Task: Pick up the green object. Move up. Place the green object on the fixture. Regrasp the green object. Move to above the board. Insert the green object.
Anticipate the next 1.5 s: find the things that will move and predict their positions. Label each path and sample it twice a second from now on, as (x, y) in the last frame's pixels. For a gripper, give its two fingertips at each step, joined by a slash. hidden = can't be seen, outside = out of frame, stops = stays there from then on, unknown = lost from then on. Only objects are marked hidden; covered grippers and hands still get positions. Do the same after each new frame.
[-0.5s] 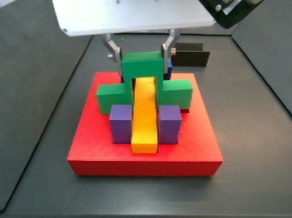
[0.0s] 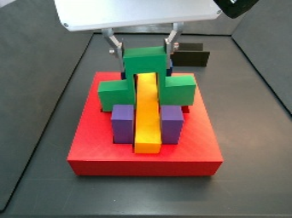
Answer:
green arch-shaped block: (146, 80) (145, 83) (144, 88) (145, 96)
gripper: (156, 65)/(133, 67) (153, 69)/(131, 71) (153, 76)/(131, 77) (156, 89)/(135, 89)

